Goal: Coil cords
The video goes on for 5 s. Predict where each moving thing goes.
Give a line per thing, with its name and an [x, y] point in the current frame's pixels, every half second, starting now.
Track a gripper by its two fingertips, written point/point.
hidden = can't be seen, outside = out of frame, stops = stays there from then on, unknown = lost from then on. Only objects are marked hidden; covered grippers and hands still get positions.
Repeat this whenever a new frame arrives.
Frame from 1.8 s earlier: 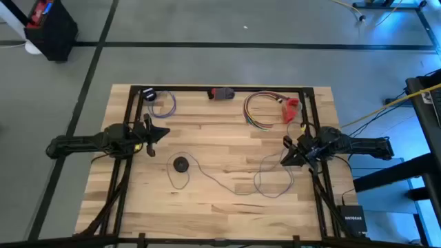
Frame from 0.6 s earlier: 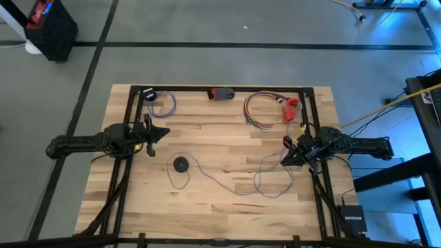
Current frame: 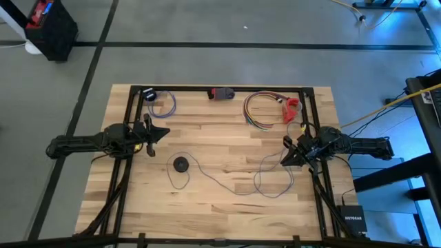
robot's left gripper: [170, 130]/[170, 131] [170, 130]/[170, 131] [170, 130]/[170, 131] [170, 129]/[170, 130] [164, 122]/[164, 123] [195, 143]/[195, 143] [194, 162]/[194, 162] [180, 175]/[180, 176] [178, 172]/[179, 175] [178, 169]/[178, 175] [182, 164]/[182, 169]
robot's right gripper: [282, 165]/[281, 164] [282, 165]/[281, 164] [282, 165]/[281, 164] [280, 161]/[279, 159] [278, 145]/[277, 144] [279, 136]/[278, 134] [276, 139]/[276, 137] stops

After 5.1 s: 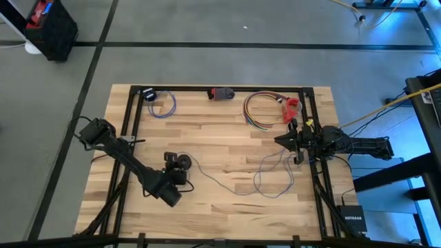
black wire spool: [184, 162] [184, 160] [184, 158] [186, 161] [189, 167] [190, 175] [202, 170] [219, 151] [228, 148] stops
thin pale blue cord: [243, 174] [243, 174] [243, 174] [243, 174] [244, 174] [245, 175] [248, 175] [253, 174] stops
robot's left gripper: [183, 165]/[183, 170] [183, 162]/[183, 167] [184, 161]/[184, 162] [185, 163]/[185, 163] [188, 166]/[188, 166] [190, 177]/[190, 177] [200, 170]/[200, 170] [217, 147]/[217, 147] [225, 144]/[225, 144] stops
robot's right gripper: [275, 141]/[274, 139] [274, 142]/[274, 139] [274, 142]/[274, 140] [274, 142]/[274, 140] [277, 136]/[277, 134] [276, 138]/[276, 136] [272, 139]/[271, 137] [258, 137]/[258, 135] [249, 138]/[249, 136] [237, 144]/[237, 139] [242, 149]/[241, 143]

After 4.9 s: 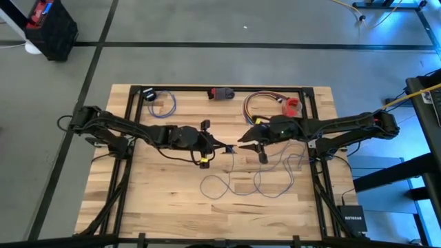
robot's right gripper: [239, 148]/[239, 142] [248, 167]/[247, 162] [233, 169]/[234, 163] [232, 165]/[233, 162] [231, 170]/[232, 166] [231, 169]/[231, 166] [243, 155]/[243, 154] [242, 156]/[242, 156] [234, 164]/[235, 160] [250, 165]/[251, 158] [239, 149]/[240, 142]

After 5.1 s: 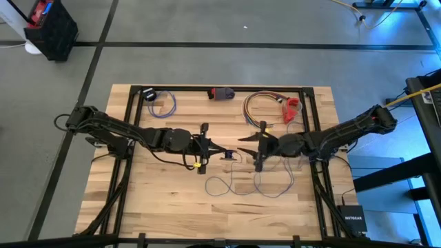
black wire spool: [228, 155] [227, 158] [228, 156] [228, 155] [232, 143] [238, 121] [238, 116] [238, 117] [236, 118] stops
robot's left gripper: [225, 150]/[225, 150] [225, 151]/[225, 151] [225, 150]/[225, 150] [225, 150]/[225, 150] [225, 142]/[225, 145] [230, 137]/[231, 144] [238, 135]/[240, 141] [239, 129]/[241, 135] [242, 127]/[244, 133] [237, 127]/[239, 133] [236, 125]/[238, 130]
robot's right gripper: [237, 149]/[238, 142] [233, 153]/[234, 145] [235, 155]/[235, 147] [233, 152]/[233, 150] [233, 144]/[233, 144] [246, 116]/[246, 116] [246, 114]/[246, 114] [246, 115]/[246, 115] [242, 118]/[242, 118] stops

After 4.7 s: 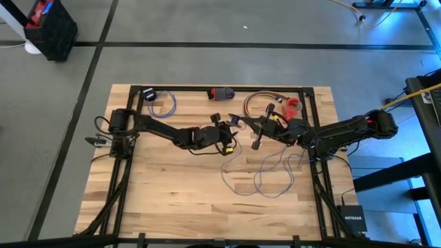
black wire spool: [234, 120] [234, 121] [234, 124] [234, 131] [233, 129] [229, 122] [230, 115] [234, 117] [235, 126] [230, 128] [223, 123]
robot's left gripper: [236, 125]/[238, 131] [237, 128]/[237, 128] [222, 125]/[222, 125] [212, 123]/[212, 123] [223, 128]/[223, 128] [233, 133]/[233, 133] [233, 136]/[233, 136] [233, 136]/[233, 136] [216, 125]/[216, 125] [222, 127]/[222, 127] [231, 133]/[231, 133]
robot's right gripper: [241, 119]/[241, 119] [241, 119]/[241, 119] [240, 122]/[240, 121] [239, 130]/[239, 130] [238, 125]/[238, 125] [232, 122]/[232, 122] [235, 113]/[235, 113] [242, 111]/[242, 110] [243, 126]/[243, 126] [234, 125]/[234, 124] [229, 119]/[229, 119]

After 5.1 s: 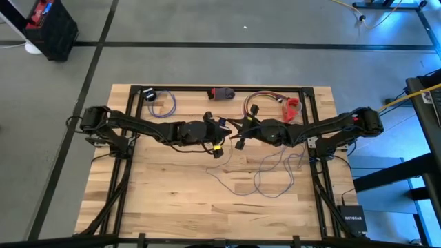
black wire spool: [222, 122] [224, 121] [226, 121] [228, 120] [230, 130] [224, 129] [224, 127] [224, 126] [224, 125] [225, 121] [225, 118]
robot's left gripper: [232, 133]/[232, 133] [231, 134]/[232, 136] [232, 137]/[232, 138] [225, 132]/[225, 132] [215, 128]/[215, 129] [225, 131]/[225, 131] [229, 132]/[229, 133] [229, 130]/[229, 130] [228, 129]/[228, 129] [228, 124]/[228, 124] [227, 120]/[229, 123]
robot's right gripper: [228, 119]/[228, 119] [228, 117]/[228, 117] [231, 114]/[231, 114] [236, 118]/[236, 118] [236, 129]/[236, 129] [229, 126]/[229, 126] [229, 123]/[229, 123] [229, 123]/[229, 123] [229, 123]/[229, 123] [231, 120]/[231, 120] [232, 118]/[232, 118]

